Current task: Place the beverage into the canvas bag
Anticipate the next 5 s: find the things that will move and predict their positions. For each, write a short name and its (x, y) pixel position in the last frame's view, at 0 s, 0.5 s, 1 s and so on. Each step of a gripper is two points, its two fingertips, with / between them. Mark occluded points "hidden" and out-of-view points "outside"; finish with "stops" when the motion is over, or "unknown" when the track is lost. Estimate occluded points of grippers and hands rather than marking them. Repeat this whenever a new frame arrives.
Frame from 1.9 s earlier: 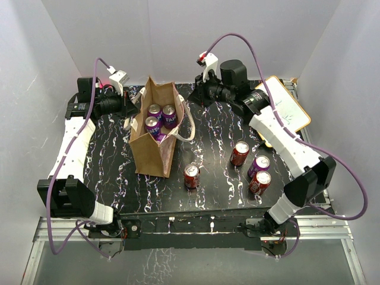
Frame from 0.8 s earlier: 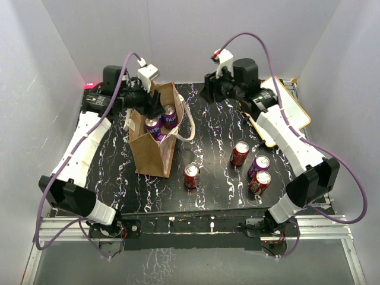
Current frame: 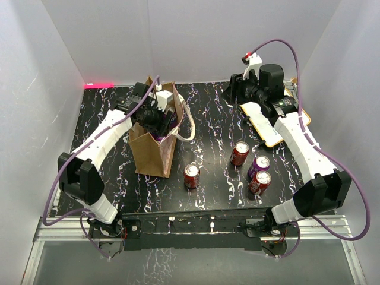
left gripper: (171, 123)/(163, 135) (168, 129)/(160, 140) (167, 131)/(161, 142) (168, 132)/(162, 142) (166, 132)/(162, 139) (158, 122)/(155, 128) (162, 118)/(154, 129) (164, 122)/(155, 135) (164, 128)/(156, 141) (165, 131)/(157, 143) (167, 131)/(159, 142)
right gripper: (223, 94)/(230, 102) (224, 95)/(231, 102) (229, 96)/(237, 104) (235, 97)/(243, 105) (236, 97)/(243, 105) (235, 97)/(242, 105) (232, 98)/(239, 105) (231, 99)/(239, 106) (231, 100)/(239, 107) (231, 101)/(239, 108) (231, 103)/(239, 110)

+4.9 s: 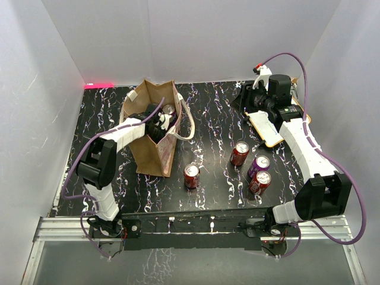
purple soda can: hidden (164, 129) (160, 112) (163, 103) (167, 97) (169, 96) (172, 96) (175, 92) (179, 86) (179, 83) (180, 83)
left gripper: (166, 132)/(158, 144) (168, 125)/(161, 137) (165, 112)/(156, 125) (164, 105)/(155, 120) (164, 100)/(155, 116) (166, 99)/(157, 116) (168, 98)/(159, 115) (172, 96)/(167, 110) (176, 92)/(178, 103) (177, 89)/(179, 100) (178, 86)/(180, 99)
right gripper: (231, 103)/(239, 110) (231, 103)/(239, 110) (231, 103)/(239, 110) (213, 98)/(221, 104) (195, 94)/(201, 100) (185, 94)/(186, 100) (179, 93)/(178, 99) (182, 87)/(179, 94) (185, 78)/(182, 85) (185, 76)/(182, 82) (187, 75)/(184, 81)

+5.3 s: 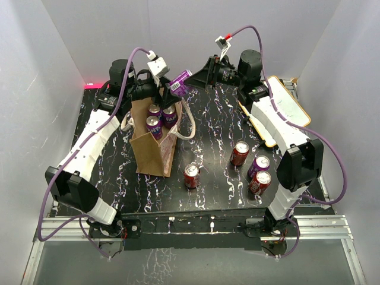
purple soda can: (180, 84) (179, 87) (177, 92) (176, 86) (176, 90) (174, 93) (171, 94) (163, 100) (163, 116) (167, 119) (166, 122)
left gripper: (178, 86)/(180, 99) (175, 87)/(177, 100) (175, 86)/(177, 100) (173, 78)/(176, 92) (174, 82)/(177, 95) (174, 84)/(177, 97) (174, 84)/(177, 97) (167, 92)/(168, 103) (166, 109)/(167, 119) (170, 111)/(172, 120) (170, 113)/(172, 122)
right gripper: (187, 77)/(184, 83) (188, 82)/(185, 87) (189, 90)/(187, 94) (186, 93)/(184, 98) (189, 90)/(187, 94) (187, 90)/(185, 93) (186, 92)/(185, 95) (200, 85)/(200, 89) (206, 87)/(206, 90) (204, 90)/(205, 93) (207, 85)/(208, 88)

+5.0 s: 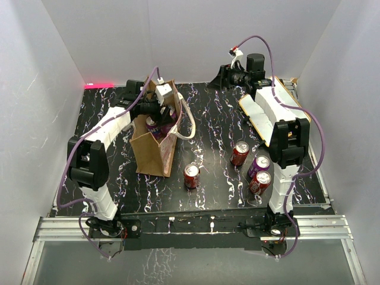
left gripper: (170, 113)/(172, 122) (170, 114)/(172, 123) (171, 115)/(172, 123) (170, 116)/(171, 125) (170, 116)/(171, 125) (169, 117)/(169, 126) (169, 118)/(169, 127) (169, 119)/(167, 129) (168, 119)/(165, 130) (168, 118)/(164, 129) (166, 116)/(161, 128)
right gripper: (207, 85)/(208, 88) (204, 85)/(205, 89) (186, 95)/(186, 99) (176, 100)/(176, 105) (175, 99)/(177, 104) (176, 99)/(178, 102) stops

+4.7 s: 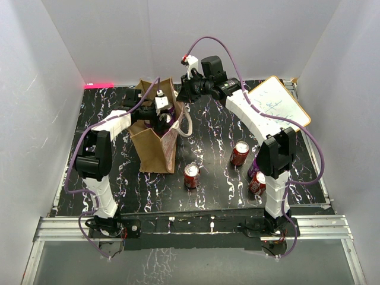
red cola can: (191, 176) (191, 176) (191, 176) (191, 176) (191, 176) (191, 176) (191, 176) (191, 176) (191, 176) (192, 176) (202, 155)
left gripper: (167, 117)/(163, 129) (165, 116)/(160, 127) (166, 103)/(156, 111) (167, 84)/(153, 95) (185, 109)/(170, 118) (194, 135)/(179, 143) (197, 154)/(181, 160) (199, 171)/(183, 176) (199, 172)/(183, 178) (201, 172)/(184, 176) (208, 153)/(194, 159)
right gripper: (177, 98)/(179, 101) (177, 98)/(179, 101) (173, 101)/(181, 106) (182, 96)/(193, 104) (216, 103)/(223, 112) (233, 110)/(237, 119) (238, 114)/(242, 124) (242, 118)/(246, 128) stops

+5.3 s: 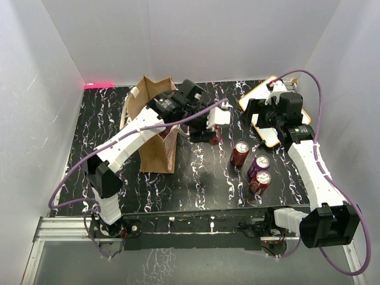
red cola can: (213, 134) (185, 110) (151, 97) (153, 112) (152, 118) (151, 121) (150, 122) (147, 126) (146, 129) (150, 131) (151, 130)
left gripper: (216, 133)/(204, 141) (184, 111)/(172, 123) (149, 99)/(138, 114) (152, 112)/(139, 123) (153, 116)/(140, 126) (152, 118)/(141, 128) (151, 121)/(139, 130) (150, 123)/(138, 131) (150, 126)/(138, 134) (156, 126)/(144, 135) (157, 126)/(144, 135)
right gripper: (243, 115)/(247, 125) (235, 110)/(241, 119) (225, 106)/(233, 115) (176, 122)/(194, 129) (157, 145)/(176, 150) (157, 143)/(174, 148) (158, 142)/(163, 144) (165, 150)/(169, 152) (166, 155)/(169, 157) (163, 155)/(166, 157) (162, 150)/(165, 153)

